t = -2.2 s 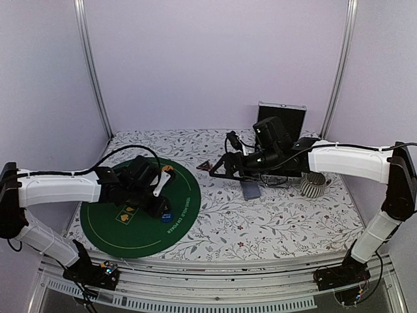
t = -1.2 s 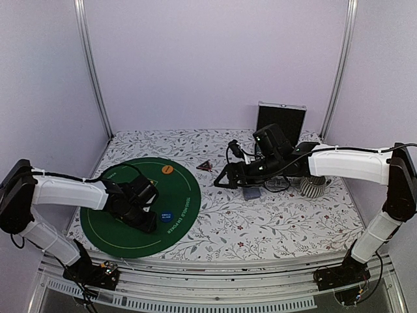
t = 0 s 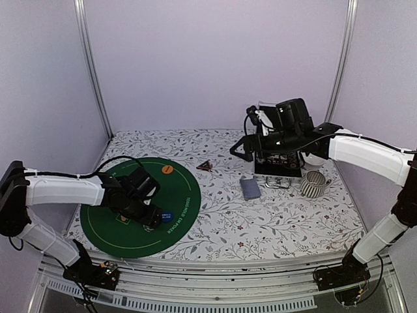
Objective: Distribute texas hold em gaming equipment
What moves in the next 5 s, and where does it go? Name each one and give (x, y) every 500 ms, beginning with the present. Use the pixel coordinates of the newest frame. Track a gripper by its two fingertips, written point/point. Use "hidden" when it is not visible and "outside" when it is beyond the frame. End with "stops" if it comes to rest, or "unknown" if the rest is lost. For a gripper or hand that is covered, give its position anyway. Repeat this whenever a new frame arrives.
blue and white poker chip stack: (261, 158) (261, 158) (261, 158) (261, 158) (261, 158) (261, 158) hidden hidden hidden (245, 140) (209, 183)
robot's left gripper: (143, 214)/(161, 221) (144, 170)/(165, 176) (133, 167)/(153, 172) (135, 167)/(154, 172) (134, 167)/(153, 171) (134, 166)/(152, 170) (135, 166)/(153, 170) (135, 167)/(153, 171) (136, 165)/(154, 170) (153, 148)/(166, 165) (193, 183)/(199, 219)
robot's right gripper: (231, 151)/(249, 147) (256, 152)/(268, 133) (265, 166)/(268, 147) (261, 163)/(263, 148) (261, 162)/(262, 152) (261, 164)/(262, 155) (261, 166)/(262, 155) (259, 164)/(260, 157) (259, 161)/(260, 156) (244, 120)/(248, 117) (199, 188)/(202, 187)

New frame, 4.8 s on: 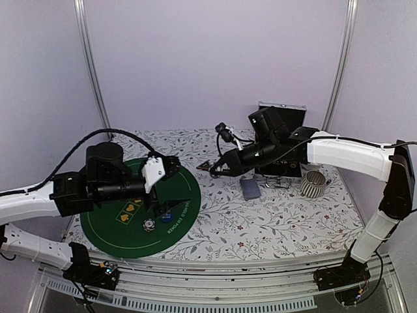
blue and white poker chip stack: (215, 171) (206, 188) (201, 197) (198, 199) stops
robot's left gripper: (181, 166)/(191, 200) (193, 188)/(199, 221) (198, 194)/(201, 207) (197, 187)/(203, 208) (197, 192)/(202, 207) (196, 195)/(200, 206) (195, 197)/(199, 208) (195, 198)/(198, 209) (194, 199)/(197, 210) (192, 195)/(198, 209) (195, 198)/(200, 212)
robot's right gripper: (212, 170)/(215, 168) (193, 197)/(196, 197) (191, 200)/(194, 200) (190, 201)/(193, 201) (190, 201)/(193, 201) (190, 201)/(193, 201) (189, 203)/(192, 203) (188, 204)/(192, 204) (187, 205)/(189, 206) (187, 204)/(190, 204) (189, 203)/(192, 204)

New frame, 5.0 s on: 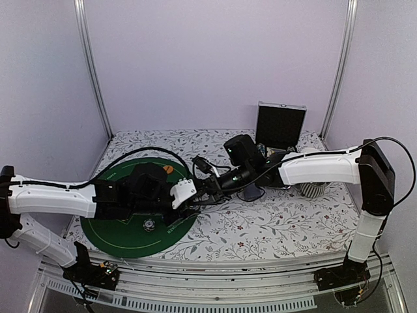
blue and white poker chip stack: (195, 199) (196, 198) (196, 196) (194, 195) (187, 189) (172, 170) (163, 161) hidden hidden hidden hidden
robot's left gripper: (195, 198)/(200, 212) (195, 198)/(200, 208) (195, 198)/(199, 208) (195, 199)/(199, 209) (189, 195)/(194, 203) (174, 174)/(180, 179) (156, 160)/(162, 163) (153, 162)/(159, 165) stops
robot's right gripper: (189, 203)/(192, 204) (190, 202)/(193, 202) (190, 199)/(195, 200) (190, 198)/(196, 199) (201, 172)/(214, 175) (215, 163)/(230, 165) (223, 167)/(238, 168) (225, 166)/(240, 166) (229, 162)/(245, 161) (232, 160)/(248, 158) (233, 159)/(249, 158)

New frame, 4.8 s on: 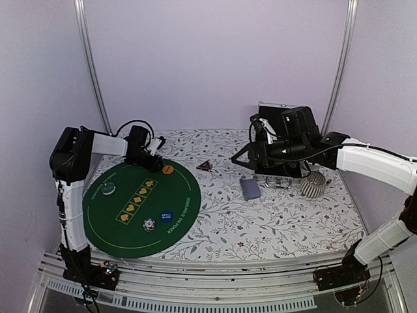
robot's left gripper: (156, 163)/(161, 166) (154, 162)/(162, 167) (150, 158)/(163, 165) (146, 126)/(166, 134) (135, 131)/(157, 143) (138, 150)/(158, 164) (136, 153)/(156, 166) stops
robot's right gripper: (233, 160)/(249, 158) (234, 158)/(250, 157) (235, 157)/(252, 156) (248, 145)/(268, 142) (280, 144)/(301, 140) (294, 163)/(303, 146) (297, 161)/(296, 142) (295, 168)/(293, 151) (295, 169)/(292, 158) (296, 169)/(294, 158) (297, 168)/(295, 161)

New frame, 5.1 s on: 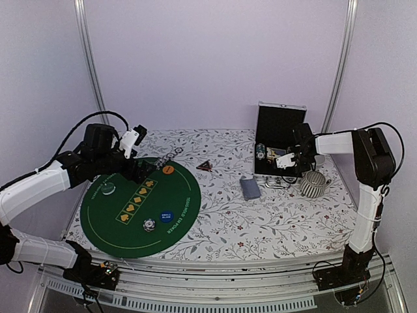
red and black poker chip stack: hidden hidden hidden (276, 119) (243, 134) (217, 176) (211, 181) (208, 182) (208, 182) (208, 180) (203, 176)
robot's left gripper: (137, 154)/(156, 167) (138, 154)/(156, 167) (137, 152)/(155, 166) (140, 149)/(156, 166) (165, 148)/(176, 177) (200, 163)/(207, 195) (210, 172)/(214, 197) (213, 174)/(216, 187) (212, 175)/(216, 187) (212, 177)/(215, 188) (205, 179)/(209, 190)
robot's right gripper: (296, 168)/(295, 160) (294, 167)/(293, 162) (293, 165)/(292, 159) (277, 121)/(279, 114) (240, 130)/(243, 129) (215, 172)/(217, 174) (207, 178)/(210, 180) (204, 179)/(206, 181) (204, 178)/(206, 181) (200, 176)/(205, 181) (206, 158)/(217, 163)

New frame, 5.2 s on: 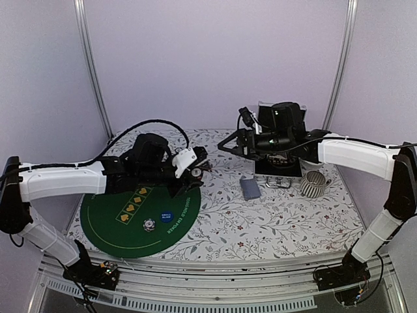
red and black poker chip stack: (196, 172) (179, 166) hidden hidden hidden hidden hidden (180, 170) stops
robot's left gripper: (197, 173)/(202, 182) (174, 166)/(181, 172) (180, 165)/(186, 170) (178, 167)/(185, 171) (177, 168)/(184, 171) (174, 166)/(185, 172) (171, 150)/(186, 158) (162, 129)/(179, 137) (150, 148)/(169, 159) (140, 163)/(159, 176) (139, 164)/(159, 177)
robot's right gripper: (218, 147)/(230, 152) (238, 142)/(252, 143) (247, 143)/(263, 141) (250, 142)/(267, 139) (254, 138)/(270, 135) (259, 132)/(275, 129) (262, 128)/(280, 125) (274, 121)/(294, 117) (287, 135)/(300, 122) (256, 151)/(267, 135) (239, 184)/(261, 178)

